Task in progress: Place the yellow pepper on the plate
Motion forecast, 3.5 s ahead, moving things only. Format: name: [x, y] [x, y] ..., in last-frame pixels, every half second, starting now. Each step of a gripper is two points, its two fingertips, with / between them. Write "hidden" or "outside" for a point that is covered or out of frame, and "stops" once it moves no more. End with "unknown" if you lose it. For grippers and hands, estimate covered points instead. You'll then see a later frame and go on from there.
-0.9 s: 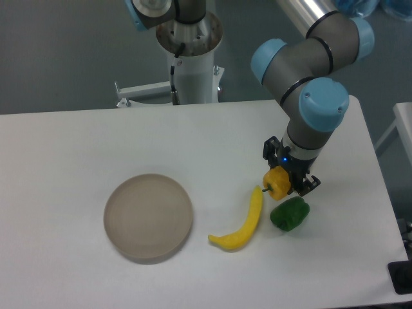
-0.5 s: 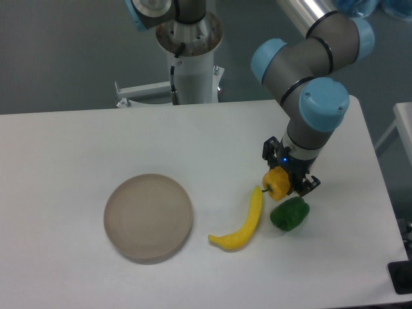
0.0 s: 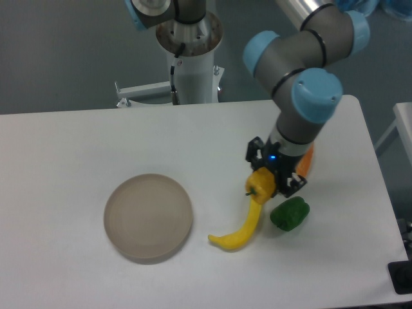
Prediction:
yellow pepper: [262, 184] [189, 189] [148, 207] [148, 211] stops
gripper: [270, 191]/[257, 180] [194, 192]/[184, 182] [155, 213]/[144, 202] [162, 219]/[139, 195] [199, 214]/[176, 187] [267, 185]/[243, 158] [289, 179]/[263, 153] [282, 190]/[256, 164]

